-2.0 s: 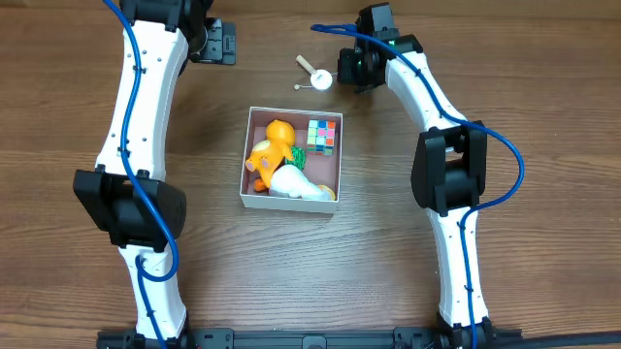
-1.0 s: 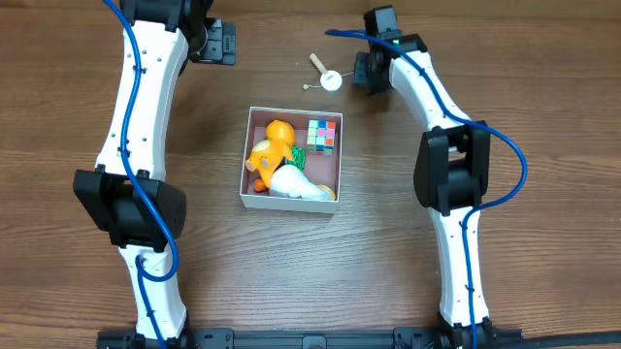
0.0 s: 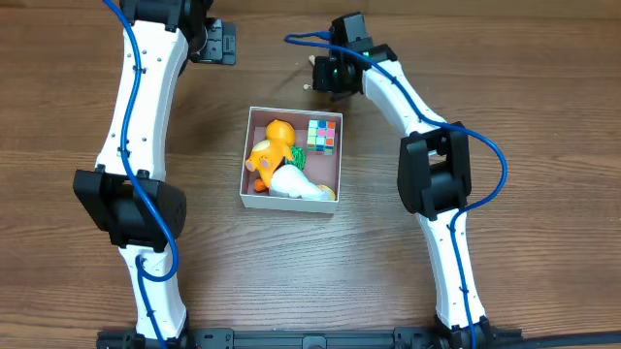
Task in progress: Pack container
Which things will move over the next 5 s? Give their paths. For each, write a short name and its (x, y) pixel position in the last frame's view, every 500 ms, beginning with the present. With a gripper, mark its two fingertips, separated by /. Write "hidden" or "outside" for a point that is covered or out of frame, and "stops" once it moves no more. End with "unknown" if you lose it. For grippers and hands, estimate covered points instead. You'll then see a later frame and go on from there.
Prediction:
small white rattle drum with wooden handle: (326, 76) (351, 74) (378, 74) (416, 84) (438, 92) (449, 96) stops
right gripper: (321, 82)/(344, 82) (346, 80)/(365, 82) (375, 79)/(392, 81) (412, 78)/(427, 84) (439, 58)/(457, 71) (449, 66)/(474, 82) (437, 75)/(470, 82) (435, 96)/(469, 99) (435, 97)/(468, 99) (435, 98)/(468, 100) (440, 97)/(460, 99)

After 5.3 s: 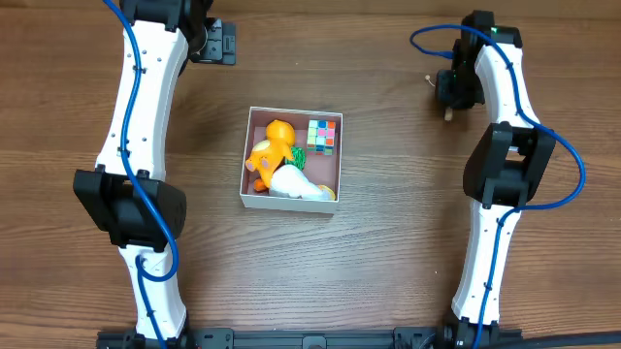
small white rattle drum with wooden handle: (449, 95) hidden hidden (308, 88) (305, 115) (309, 138) (306, 149) stops
right gripper: (443, 96)/(456, 98) (407, 70)/(420, 71) (353, 70)/(366, 69) (303, 90)/(316, 87) (299, 115)/(312, 112) (332, 102)/(365, 99) (378, 53)/(444, 51) (478, 23)/(541, 39) (472, 17)/(535, 36) (488, 16)/(553, 37) (490, 75)/(563, 89)

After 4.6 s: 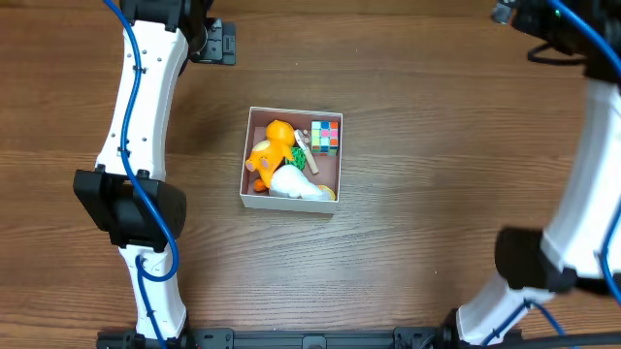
left gripper: (151, 50)/(219, 50) (151, 50)/(219, 50) (151, 50)/(219, 50) (151, 50)/(219, 50) (151, 50)/(219, 50) (151, 52)/(219, 52) (150, 53)/(218, 53) outside (99, 142)/(167, 138) (114, 182)/(178, 178) (124, 192)/(185, 188)
right gripper: (497, 14)/(563, 35) (488, 90)/(563, 103) (457, 160)/(519, 159) (445, 180)/(502, 177) (433, 187)/(485, 185) stops

